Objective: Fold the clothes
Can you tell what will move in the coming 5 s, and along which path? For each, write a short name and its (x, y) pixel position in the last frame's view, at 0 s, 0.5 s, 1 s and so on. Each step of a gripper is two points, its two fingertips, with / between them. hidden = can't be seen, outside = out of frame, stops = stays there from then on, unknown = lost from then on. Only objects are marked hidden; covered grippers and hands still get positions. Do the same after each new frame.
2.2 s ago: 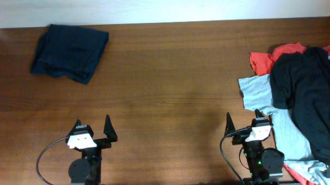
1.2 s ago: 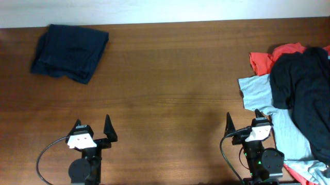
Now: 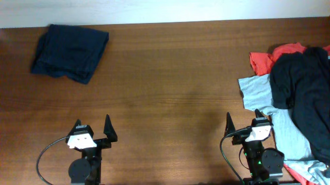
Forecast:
robot's right gripper: (229, 113)/(256, 110) (229, 113)/(256, 110) (229, 113)/(256, 110) (230, 113)/(257, 110) (233, 112)/(261, 111) (223, 117)/(248, 111) (260, 106)/(296, 105) (255, 66)/(288, 67) (266, 74)/(289, 77) (267, 87)/(280, 91) (268, 81)/(280, 84)

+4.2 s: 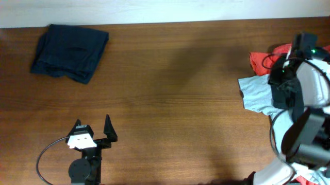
black t-shirt: (307, 96) (307, 96) (307, 96) (307, 96) (307, 96) (307, 96) (307, 96) (307, 96) (307, 96) (306, 95) (291, 92)
robot's right gripper: (271, 83)/(287, 88) (267, 86)/(279, 90) (268, 80)/(280, 84) (268, 85)/(276, 87) (269, 85)/(276, 87) (272, 85)/(280, 87) (277, 80)/(281, 81) (277, 83)/(279, 83) (278, 83)/(278, 83) (303, 52)/(303, 53) (292, 38)/(292, 38)

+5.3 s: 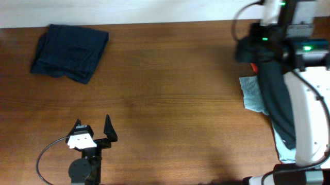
black t-shirt: (282, 90) (243, 90) (205, 89) (190, 89) stops
robot's left gripper: (78, 120)/(105, 115) (78, 120)/(105, 115) (78, 120)/(105, 115) (78, 120)/(105, 115) (78, 120)/(105, 115) (77, 115)/(105, 112) (82, 98)/(114, 103) (107, 81)/(131, 85) (110, 95)/(123, 95) (106, 100)/(118, 100) (106, 96)/(118, 96)
robot's right gripper: (250, 26)/(251, 26) (153, 35)/(153, 35) (119, 56)/(136, 42) (189, 56)/(213, 47) (219, 82)/(244, 81) (228, 96)/(228, 96) (228, 95)/(228, 95) (224, 94)/(231, 95) stops

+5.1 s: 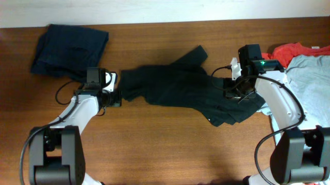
black t-shirt: (190, 89) (190, 89) (190, 89) (190, 89) (190, 89) (190, 89) (190, 89) (189, 89) (179, 94) (167, 99) (158, 104)
robot's left gripper: (106, 97)/(118, 97) (109, 97)/(115, 97) (105, 96)/(116, 97) (108, 97)/(113, 97) (107, 96)/(113, 96) (105, 94)/(115, 94) (109, 95)/(112, 95) (108, 99)/(108, 99) (95, 105)/(95, 105) (84, 130)/(84, 130) (73, 143)/(88, 128)

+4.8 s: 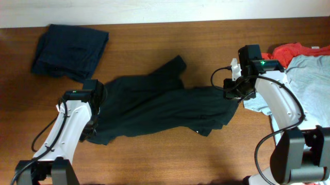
black t-shirt: (159, 104) (157, 104) (157, 104) (157, 104) (157, 104) (157, 104) (157, 104) (157, 104) (156, 102) (154, 98) (152, 95)
robot's left gripper: (78, 137)/(81, 135) (90, 97)/(104, 87) (139, 56)/(139, 56) (166, 48)/(166, 48) (165, 54)/(165, 54) (170, 62)/(170, 62) (171, 68)/(171, 68) (167, 69)/(167, 69) (149, 58)/(149, 58) (131, 48)/(131, 48) (127, 38)/(127, 38)
robot's right gripper: (225, 96)/(233, 96) (225, 97)/(233, 97) (217, 97)/(241, 98) stops

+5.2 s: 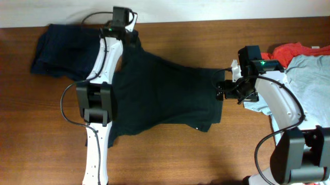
robot's left gripper: (125, 33)/(127, 34) (126, 43)/(128, 44) (132, 59)/(132, 59) (150, 61)/(150, 61) (135, 50)/(135, 50) (129, 40)/(134, 40) (112, 15)/(138, 17) (111, 21)/(138, 23) stops
robot's right gripper: (217, 97)/(241, 98) (217, 97)/(241, 98) (217, 97)/(241, 98) (217, 97)/(241, 98) (217, 97)/(241, 98) (217, 97)/(241, 98) (216, 92)/(240, 93) (213, 104)/(213, 104) (205, 123)/(205, 123) (203, 123)/(203, 123) (206, 130)/(207, 130)

